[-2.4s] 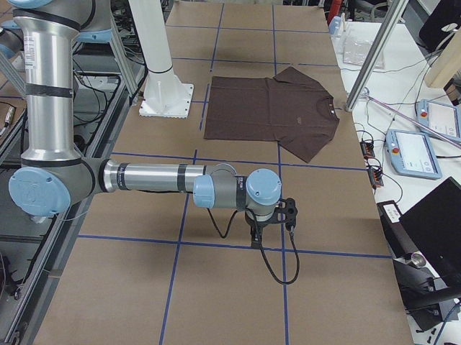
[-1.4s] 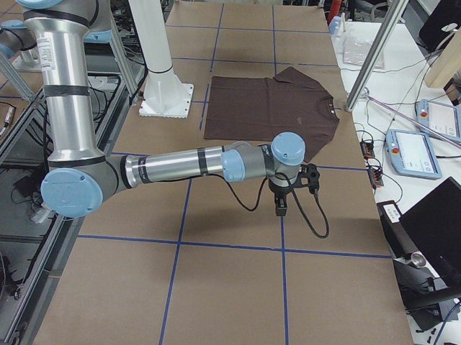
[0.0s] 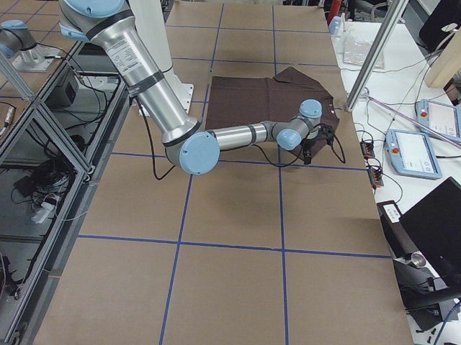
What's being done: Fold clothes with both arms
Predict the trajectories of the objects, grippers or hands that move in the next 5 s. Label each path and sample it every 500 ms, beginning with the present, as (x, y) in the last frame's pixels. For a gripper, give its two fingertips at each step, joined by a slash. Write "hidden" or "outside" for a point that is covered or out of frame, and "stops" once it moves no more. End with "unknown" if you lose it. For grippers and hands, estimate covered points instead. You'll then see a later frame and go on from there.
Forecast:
robot's left gripper: outside/(285, 5) outside/(285, 5) outside/(285, 5) outside/(285, 5) outside/(285, 5) outside/(285, 5) outside/(285, 5) outside/(285, 5) (294, 7)/(290, 13) (291, 40)/(292, 47) (290, 56)/(293, 63)
robot's right gripper: (305, 148)/(306, 163) (306, 148)/(307, 163) (305, 152)/(306, 166) (305, 155)/(306, 165) (307, 155)/(307, 157) (311, 140)/(311, 141) (307, 115)/(307, 115) (303, 110)/(304, 112) (299, 100)/(301, 113) (294, 104)/(293, 117) (292, 106)/(290, 120)

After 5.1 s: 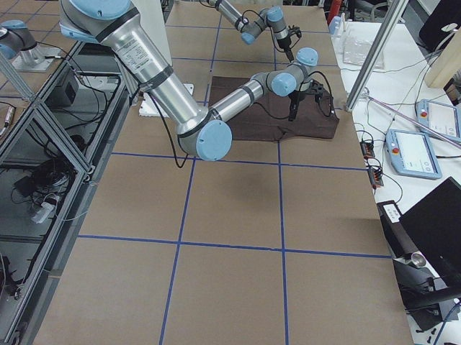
robot's left gripper: (289, 58)/(293, 65) (289, 62)/(292, 69) (290, 63)/(293, 69) (289, 63)/(292, 70) (290, 65)/(292, 70) (291, 67)/(292, 70) (293, 68)/(293, 69) (300, 72)/(300, 72) (301, 82)/(301, 82) (298, 87)/(298, 87) (297, 88)/(297, 88)

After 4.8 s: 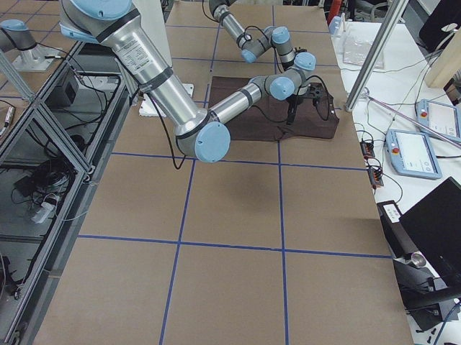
robot's left gripper: (297, 88)/(297, 88) (295, 86)/(297, 89) (285, 75)/(288, 82) (275, 62)/(276, 68) (272, 59)/(274, 65) (272, 58)/(273, 64) (271, 58)/(273, 64) (271, 58)/(273, 64) (271, 58)/(273, 64) (251, 63)/(254, 68) (217, 72)/(223, 79)
robot's right gripper: (290, 110)/(288, 124) (289, 112)/(288, 127) (276, 114)/(274, 129) (241, 122)/(236, 135) (219, 126)/(213, 139) (213, 128)/(207, 141) (210, 131)/(205, 142) (208, 134)/(205, 141) (207, 136)/(207, 137) (208, 126)/(208, 127) (209, 118)/(209, 119)

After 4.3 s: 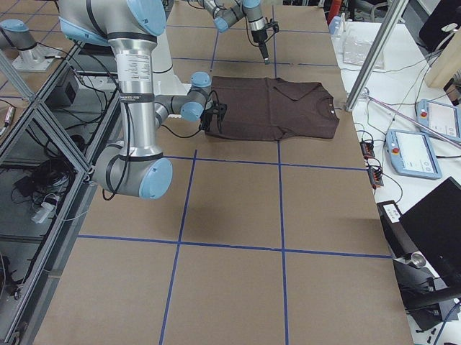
robot's left gripper: (265, 59)/(267, 64) (230, 69)/(235, 75) (211, 74)/(217, 81) (212, 72)/(218, 79) (211, 73)/(216, 80) (210, 73)/(216, 81) (210, 73)/(216, 81) (211, 75)/(215, 81) (213, 78)/(214, 79) (214, 77)/(214, 77) (210, 68)/(210, 68)
robot's right gripper: (207, 131)/(207, 131) (209, 121)/(209, 121) (210, 117)/(210, 118) (211, 117)/(211, 117) (211, 117)/(211, 117) (212, 117)/(211, 117) (212, 117)/(211, 117) (212, 117)/(212, 118) (212, 118)/(212, 118) (211, 117)/(211, 118) (200, 114)/(200, 114)

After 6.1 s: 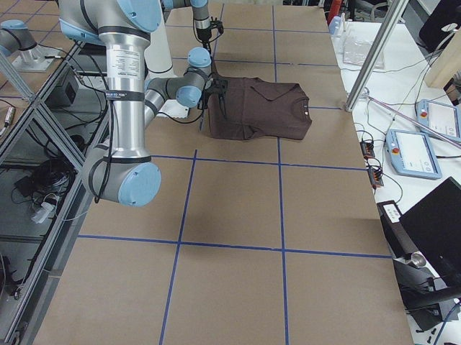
dark brown T-shirt: (258, 109) (263, 109) (269, 109) (273, 108) (275, 107) stops
robot's left gripper: (208, 60)/(208, 60) (237, 54)/(237, 54) (259, 59)/(259, 59) (275, 64)/(275, 65) (287, 69)/(287, 69) (291, 70)/(291, 71) (292, 70)/(292, 71) (292, 71)/(292, 71) (290, 67)/(292, 73) (287, 62)/(289, 71) (286, 62)/(289, 70)
robot's right gripper: (205, 108)/(205, 108) (232, 109)/(232, 110) (262, 116)/(262, 117) (283, 120)/(283, 120) (297, 122)/(297, 123) (301, 128)/(301, 128) (302, 128)/(302, 128) (302, 125)/(302, 127) (297, 114)/(296, 128) (270, 121)/(267, 136) (257, 126)/(254, 140)

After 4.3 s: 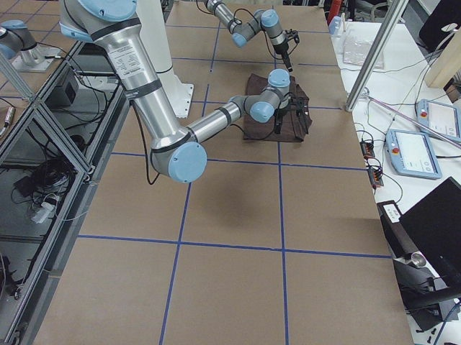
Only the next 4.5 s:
dark brown T-shirt: (277, 109) (277, 109) (277, 109) (270, 112) (256, 117) (243, 122) (235, 124) stops
robot's left gripper: (288, 64)/(291, 72) (286, 62)/(289, 70) (286, 62)/(289, 70) (287, 62)/(289, 70) (287, 61)/(289, 69) (285, 60)/(287, 67) (276, 62)/(277, 69) (246, 73)/(250, 80) (232, 81)/(237, 89) (233, 86)/(236, 91)
robot's right gripper: (281, 117)/(279, 133) (260, 125)/(257, 139) (253, 128)/(251, 141) (250, 131)/(248, 141) (241, 136)/(241, 136) (206, 136)/(206, 136) (185, 131)/(185, 134) (207, 116)/(205, 131) (221, 109)/(218, 125) (222, 108)/(219, 124)

